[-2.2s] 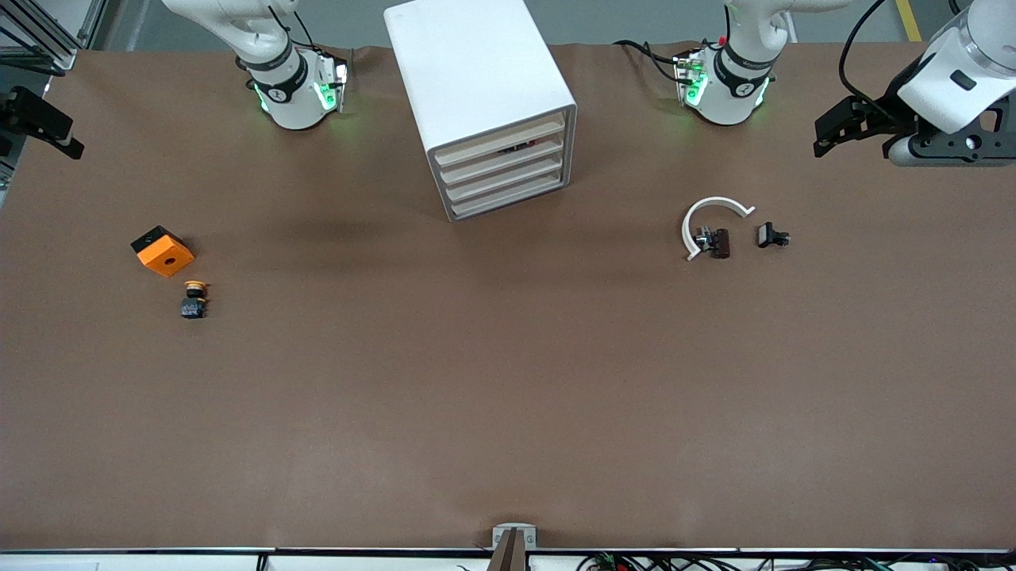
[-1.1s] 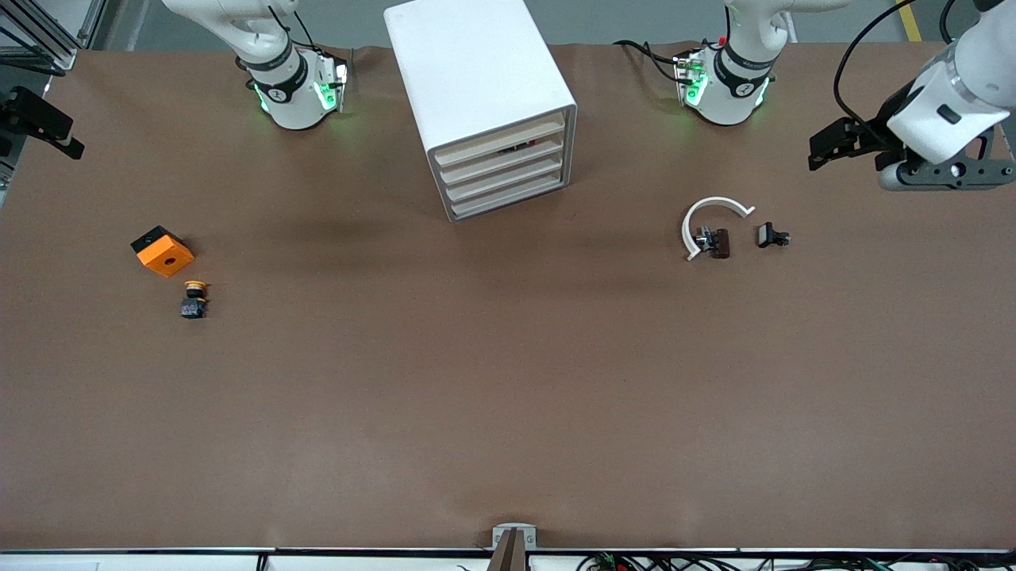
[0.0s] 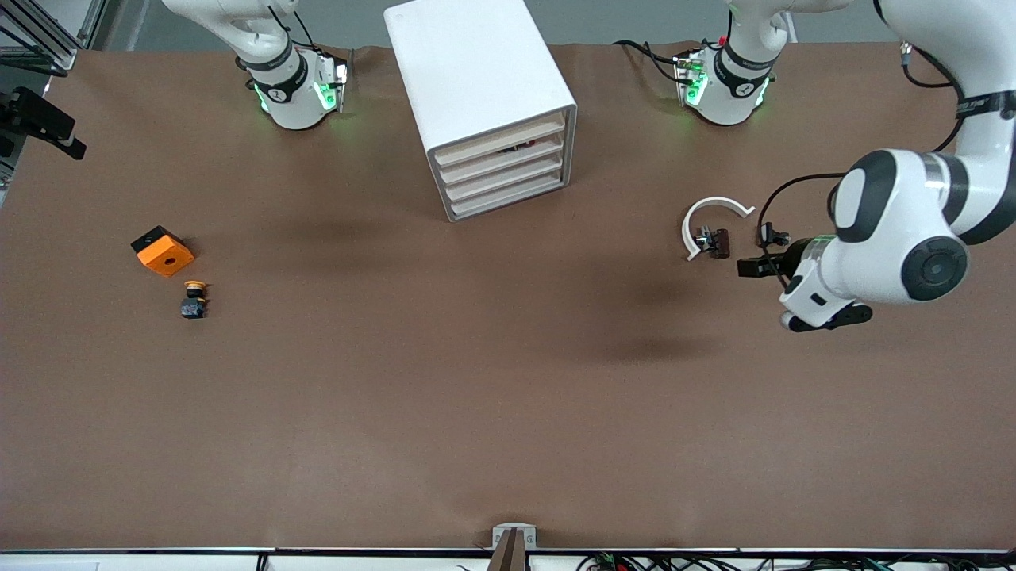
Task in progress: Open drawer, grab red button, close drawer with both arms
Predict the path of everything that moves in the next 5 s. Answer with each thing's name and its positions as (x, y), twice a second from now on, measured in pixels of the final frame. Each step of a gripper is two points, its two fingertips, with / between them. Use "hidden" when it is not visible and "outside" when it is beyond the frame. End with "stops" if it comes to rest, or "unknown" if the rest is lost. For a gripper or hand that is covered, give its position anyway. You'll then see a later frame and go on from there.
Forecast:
robot's left gripper: (742, 265)/(790, 257) (692, 283)/(735, 264) (638, 283)/(669, 252) (602, 268)/(620, 230) (592, 225)/(602, 189) (576, 207)/(578, 180) (565, 192)/(564, 169) (560, 178)/(558, 161) (553, 164)/(552, 148) (554, 149)/(552, 136) (550, 140)/(550, 136)

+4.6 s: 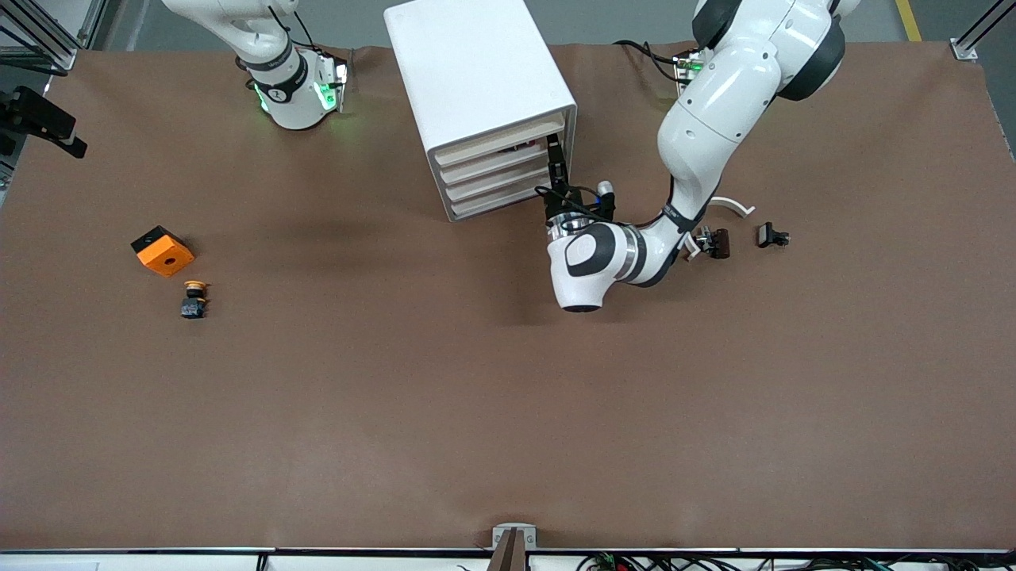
white drawer: (483, 98) (483, 98) (483, 98) (492, 126) (502, 151) (507, 164) (510, 172) stops
red push button with black body: (519, 144) (519, 144) (519, 144) (526, 160) (536, 180) (543, 192) (548, 200) stops
robot's left gripper: (552, 146)/(551, 134) (550, 140)/(550, 136) (550, 140)/(550, 137) (560, 160)/(560, 156) (574, 182)/(574, 177) (583, 194)/(583, 190) (588, 202)/(589, 197) (590, 207)/(590, 196) (593, 218)/(594, 195) (592, 222)/(596, 197) (607, 239)/(621, 207)
robot's right gripper: (15, 149)/(83, 152) (15, 149)/(82, 152) (24, 164)/(90, 167) (45, 196)/(108, 198) (65, 222)/(125, 224) (72, 234)/(130, 238) (170, 223)/(221, 248) (349, 187)/(387, 226) (440, 171)/(465, 216) (493, 178)/(514, 221) (512, 183)/(531, 224)

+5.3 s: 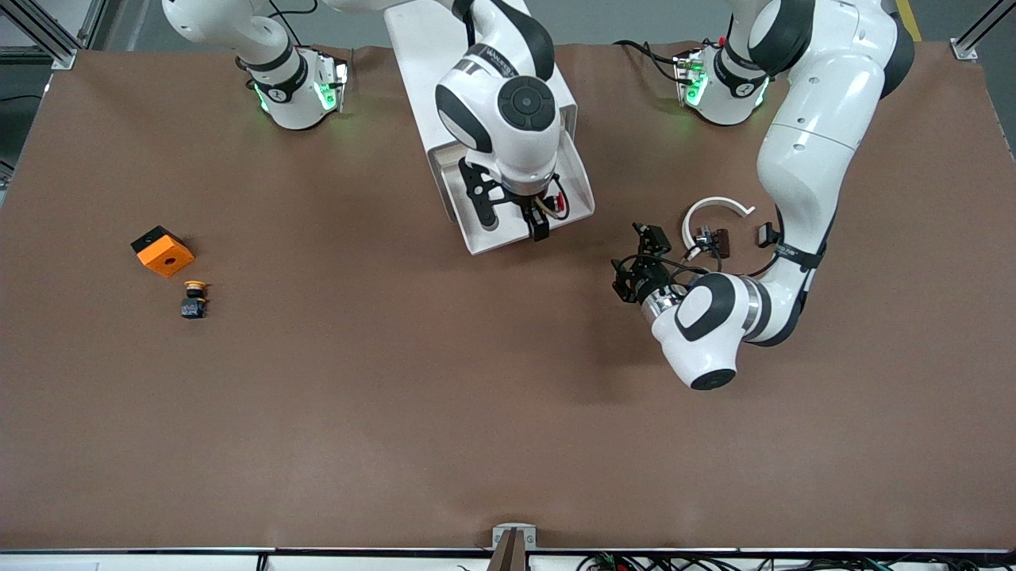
red push button with black body: (543, 205) (543, 205) (543, 205) (543, 205) (542, 205) (539, 208) (535, 211) (501, 220) (421, 238) (345, 253) (288, 263)
robot's left gripper: (615, 258)/(635, 225) (617, 274)/(648, 243) (611, 304)/(644, 274) (616, 320)/(653, 294) (612, 331)/(653, 308) (606, 338)/(648, 318) (611, 341)/(653, 322) (613, 342)/(654, 323) (611, 342)/(652, 323) (580, 325)/(622, 307) (530, 292)/(573, 276)
robot's right gripper: (517, 192)/(534, 232) (519, 201)/(534, 241) (522, 198)/(536, 239) (526, 189)/(540, 230) (531, 181)/(547, 221) (533, 183)/(546, 218) (534, 198)/(543, 217) (498, 208)/(514, 224) (418, 229)/(442, 237) (328, 248)/(352, 251) (285, 264)/(307, 263)

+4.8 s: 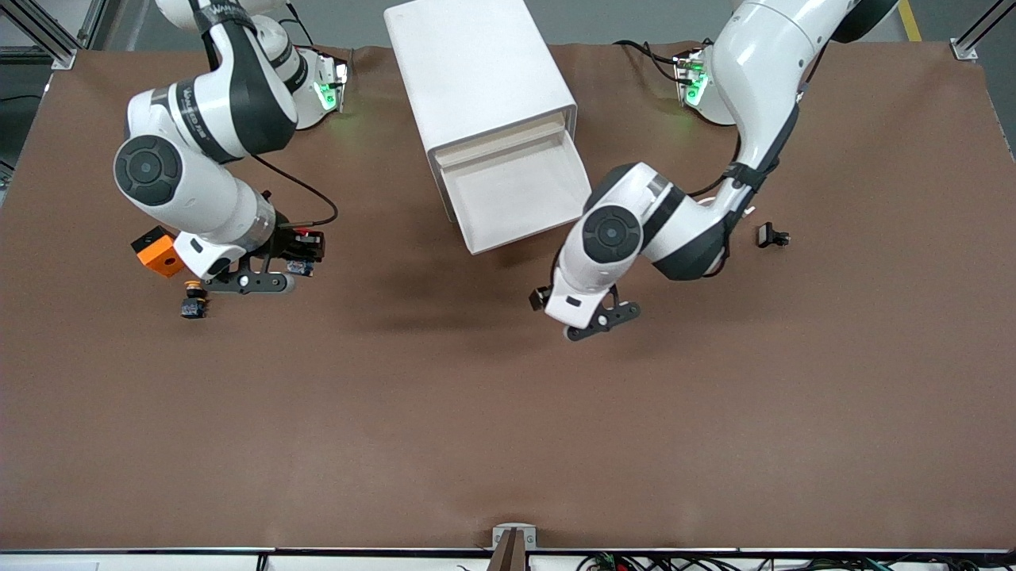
white drawer: (510, 173) (510, 173) (509, 172) (504, 158) (496, 136) (487, 111) (483, 100) stops
red push button with black body: (303, 255) (259, 279) (250, 292) (263, 295) (264, 295) (256, 293) stops
robot's left gripper: (545, 303)/(588, 287) (521, 280)/(564, 265) (509, 265)/(551, 251) (498, 246)/(538, 231) (487, 219)/(527, 202) (475, 200)/(514, 182) (465, 185)/(503, 166) (462, 182)/(500, 161) (462, 189)/(499, 167) (497, 245)/(533, 219) (539, 269)/(578, 245)
robot's right gripper: (294, 256)/(318, 256) (249, 282)/(270, 280) (241, 296)/(261, 294) (258, 301)/(277, 300) (254, 298)/(273, 296) (241, 295)/(261, 294) (239, 295)/(259, 294) (238, 297)/(258, 296) (230, 298)/(262, 296) (199, 296)/(243, 294) (126, 286)/(181, 286)

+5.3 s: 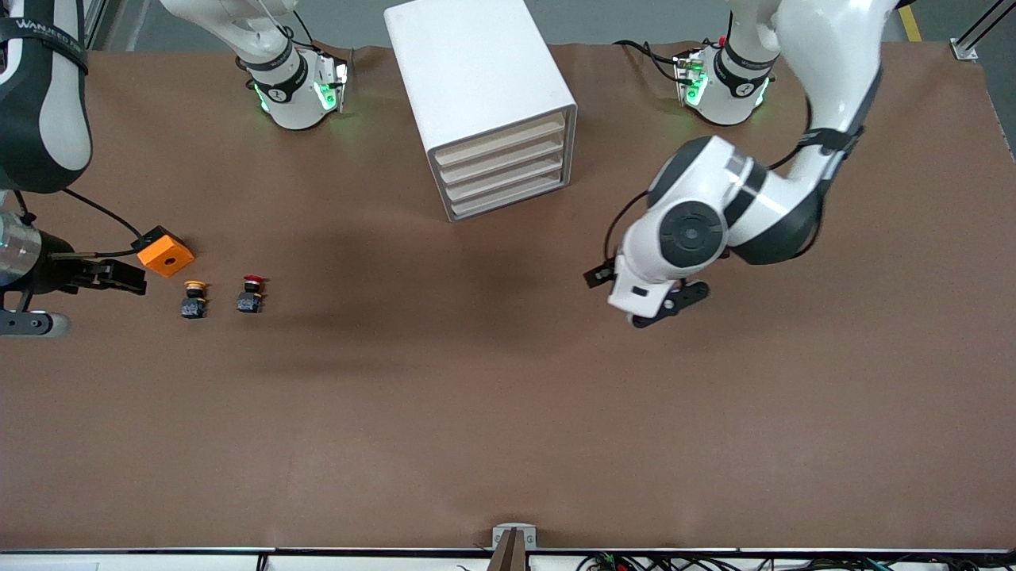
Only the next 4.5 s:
robot's left gripper: (598, 275)/(642, 253) (684, 256)/(734, 242) (763, 238)/(817, 230) (809, 221)/(866, 220) (813, 216)/(871, 217) (812, 214)/(872, 214) (829, 218)/(892, 219) (841, 213)/(907, 213) stops
robot's right gripper: (78, 288)/(141, 289) (69, 272)/(133, 275) (23, 223)/(93, 227) (16, 205)/(87, 210) (27, 191)/(91, 196) (23, 163)/(89, 167) stops

